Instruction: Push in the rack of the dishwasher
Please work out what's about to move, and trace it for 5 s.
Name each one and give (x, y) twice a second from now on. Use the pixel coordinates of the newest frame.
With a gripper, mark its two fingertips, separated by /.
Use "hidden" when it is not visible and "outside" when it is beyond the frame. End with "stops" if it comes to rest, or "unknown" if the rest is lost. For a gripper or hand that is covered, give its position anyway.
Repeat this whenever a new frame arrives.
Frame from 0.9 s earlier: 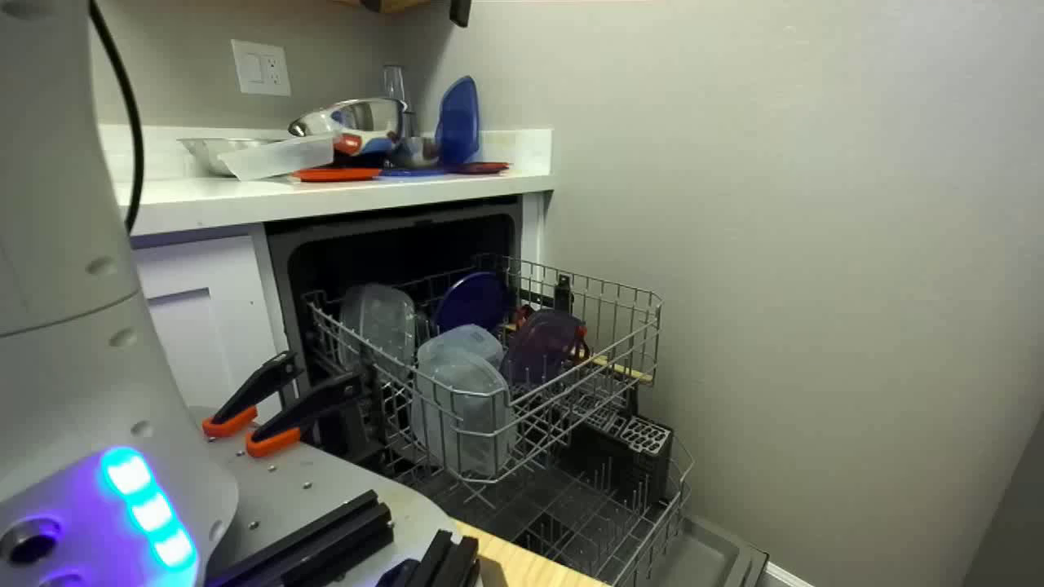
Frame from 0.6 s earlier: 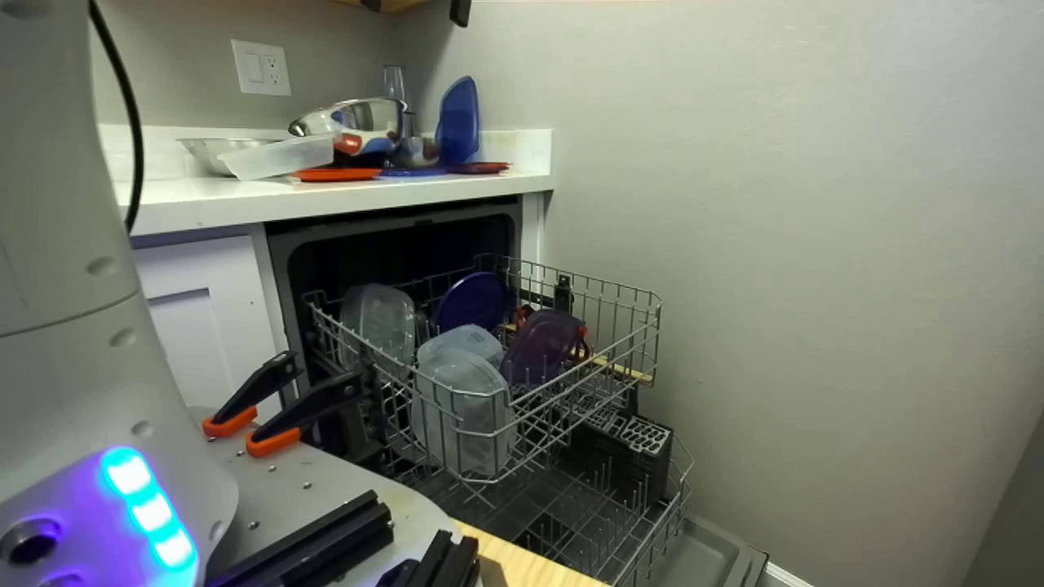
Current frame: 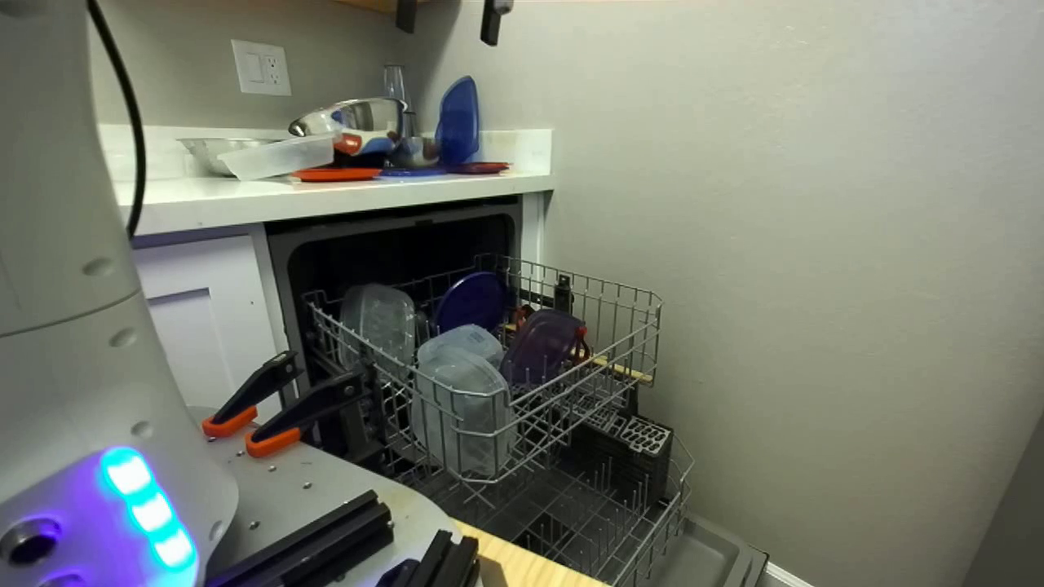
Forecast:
gripper: (488, 45)/(412, 36) (564, 152)/(497, 142) (632, 216)/(563, 207) (660, 257)/(594, 245) (658, 258)/(593, 246) (722, 279)/(652, 273) (757, 336)/(688, 332) (722, 356)/(663, 347) (691, 370)/(638, 357) (671, 366)/(621, 352) (663, 361)/(614, 349)

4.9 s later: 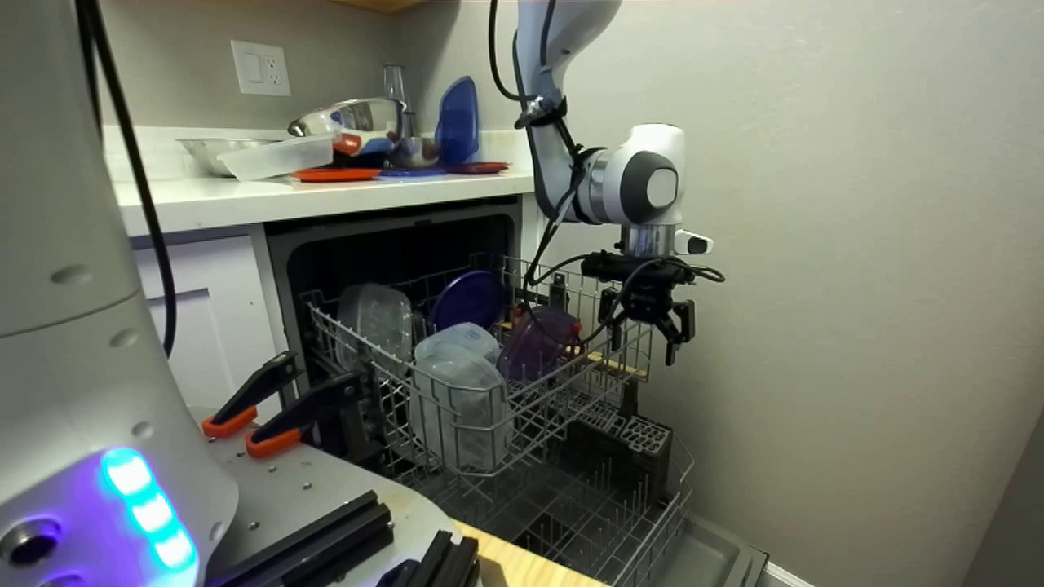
gray wire dishwasher rack with containers: (483, 349) (464, 341) (438, 328) (420, 319) (415, 317) (409, 315) (406, 312) (396, 308) stops
gripper: (667, 363)/(617, 351) (636, 350)/(592, 341) (583, 331)/(545, 325) (540, 317)/(508, 313) (512, 317)/(482, 312) (508, 314)/(479, 304) (507, 320)/(479, 305) (490, 315)/(463, 297) (507, 315)/(481, 296) (552, 310)/(521, 293) (572, 295)/(539, 279)

